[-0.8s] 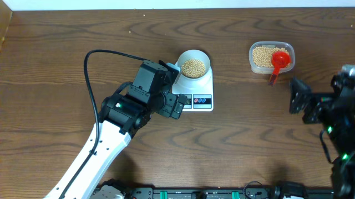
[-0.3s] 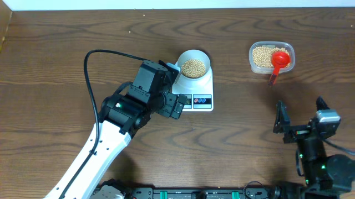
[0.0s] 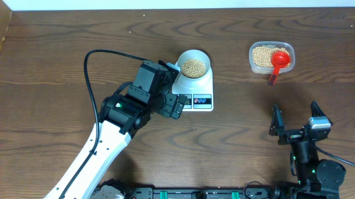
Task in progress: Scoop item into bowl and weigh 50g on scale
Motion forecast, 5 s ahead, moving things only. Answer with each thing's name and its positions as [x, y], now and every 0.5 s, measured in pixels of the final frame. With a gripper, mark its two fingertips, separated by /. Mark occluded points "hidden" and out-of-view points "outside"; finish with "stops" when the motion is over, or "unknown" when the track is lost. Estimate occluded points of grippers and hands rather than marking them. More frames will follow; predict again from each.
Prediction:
robot's left gripper: [158, 86]/[184, 100] [158, 86]/[184, 100] [158, 86]/[184, 100] [158, 86]/[184, 100] [158, 86]/[184, 100] [158, 86]/[183, 99] [153, 89]/[179, 102] [124, 94]/[153, 103] [115, 106]/[144, 111] [106, 109]/[135, 111] [105, 111]/[134, 112]
robot's right gripper: [275, 105]/[311, 102] [270, 109]/[302, 106] [269, 111]/[301, 109] stops

